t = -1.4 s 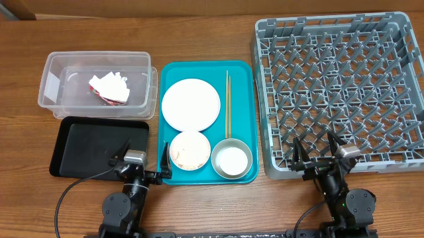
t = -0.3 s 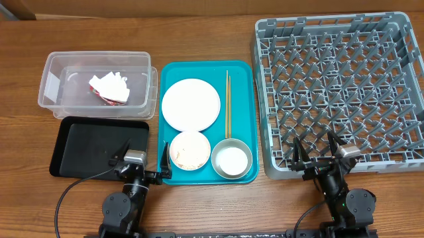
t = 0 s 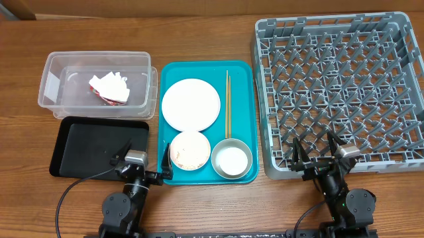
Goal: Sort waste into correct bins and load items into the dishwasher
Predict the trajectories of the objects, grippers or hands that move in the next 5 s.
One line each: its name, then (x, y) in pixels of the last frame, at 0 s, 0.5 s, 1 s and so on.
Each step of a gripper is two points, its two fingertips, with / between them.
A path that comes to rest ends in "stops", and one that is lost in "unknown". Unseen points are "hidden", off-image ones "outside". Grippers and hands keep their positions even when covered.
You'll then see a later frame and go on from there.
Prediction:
white cup: (233, 161) (233, 161) (233, 161) (232, 156) (229, 146) (226, 135) (224, 129) (222, 122) (220, 120) (240, 116) (291, 134)
robot's left gripper: (133, 139)/(167, 144) (142, 132)/(178, 147) (150, 128)/(185, 138) (190, 133)/(215, 140) (213, 149)/(226, 153) (212, 135)/(212, 135) (203, 117)/(203, 117) (205, 118)/(205, 118) (205, 118)/(205, 118) (202, 119)/(206, 119) (184, 126)/(200, 126)
robot's right gripper: (296, 138)/(328, 131) (284, 148)/(314, 131) (288, 132)/(318, 116) (278, 125)/(301, 111) (294, 116)/(321, 127) (293, 113)/(320, 123) (244, 129)/(257, 108) (230, 131)/(237, 111) (232, 137)/(234, 116) (237, 129)/(241, 114) (294, 133)/(311, 141)

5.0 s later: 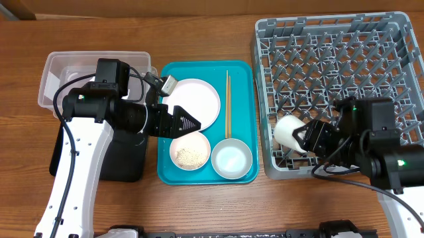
white cup: (291, 134) (291, 141) (290, 148) stops
pink bowl: (190, 151) (190, 151) (190, 151) (189, 151) (187, 149) (185, 149) (180, 153) (163, 145) (143, 135) (125, 127) (122, 123)
white rice: (190, 155) (190, 155) (190, 155) (189, 156) (187, 154) (185, 154) (180, 157) (159, 156) (134, 154) (117, 152) (114, 151)
robot's left gripper: (184, 126)/(200, 126) (183, 125)/(198, 126) (185, 139)/(206, 141) (199, 145)/(213, 144) (206, 147)/(206, 147) (201, 147)/(205, 147) (197, 153)/(198, 153) (174, 125)/(174, 125) (135, 122)/(135, 122) (115, 119)/(115, 119) (114, 116)/(114, 116)
robot's right gripper: (294, 133)/(311, 141) (291, 144)/(312, 154) (288, 100)/(313, 110) (287, 109)/(313, 119) (286, 110)/(313, 120) (286, 111)/(313, 121) stops

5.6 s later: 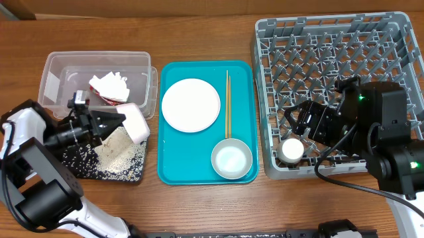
pink bowl: (133, 123) (141, 118) (171, 129) (181, 143) (184, 157) stops
robot's left gripper: (126, 116)/(126, 116) (133, 113)/(133, 113) (167, 121)/(167, 121) (189, 142)/(189, 142) (178, 151)/(200, 152) (157, 91)/(188, 89) (152, 84)/(180, 82) (190, 105)/(206, 108) (177, 111)/(194, 113) (134, 128)/(178, 132) (107, 108)/(154, 107)

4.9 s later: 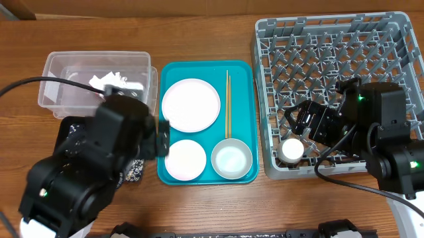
grey bowl: (232, 159) (232, 159) (232, 159) (232, 159) (232, 159) (232, 159) (232, 159) (231, 159) (263, 113) (307, 85) (341, 90)
robot's left gripper: (113, 122)/(160, 123) (112, 113)/(155, 119) (129, 133)/(166, 140) (140, 139)/(174, 147) stops
robot's right gripper: (286, 114)/(317, 125) (287, 114)/(317, 125) (287, 114)/(317, 125) (287, 114)/(317, 125) (287, 113)/(317, 125) (247, 150)/(273, 149) (239, 161)/(259, 160) (248, 162)/(249, 162) (278, 120)/(278, 120) (352, 86)/(352, 86) (361, 98)/(361, 98)

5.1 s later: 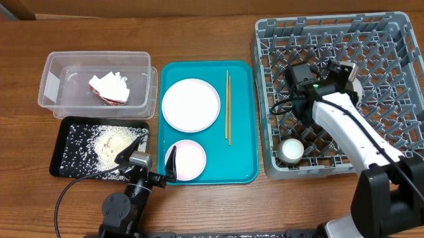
grey bowl: (348, 91) (346, 91) (348, 90) (345, 91) (342, 91) (343, 92) (346, 81) (346, 84) (336, 92) (325, 98) (315, 103)
robot's right gripper: (357, 101)/(357, 101) (351, 101)/(351, 101) (360, 97)/(360, 97) (351, 100)/(351, 100) (354, 94)/(355, 94) (352, 101)/(352, 101) (354, 88)/(355, 88) (354, 92)/(354, 92) (342, 97)/(343, 97) (321, 111)/(331, 110) (211, 118)/(237, 115)

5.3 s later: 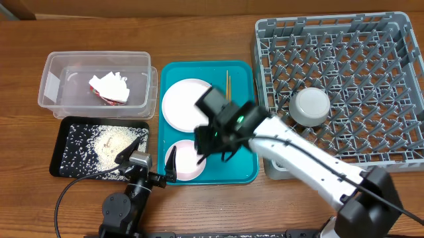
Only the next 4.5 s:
pink bowl: (185, 160) (185, 160) (196, 156) (304, 101) (383, 81) (396, 97) (382, 94) (383, 91) (380, 90) hidden
robot's right gripper: (197, 148)/(216, 147) (204, 166)/(213, 168) (218, 160)/(219, 160) (315, 98)/(315, 98) (407, 104)/(407, 104) (398, 113)/(399, 114) (382, 109)/(383, 110) (395, 106)/(395, 106) (385, 106)/(385, 106) (347, 107)/(355, 109)

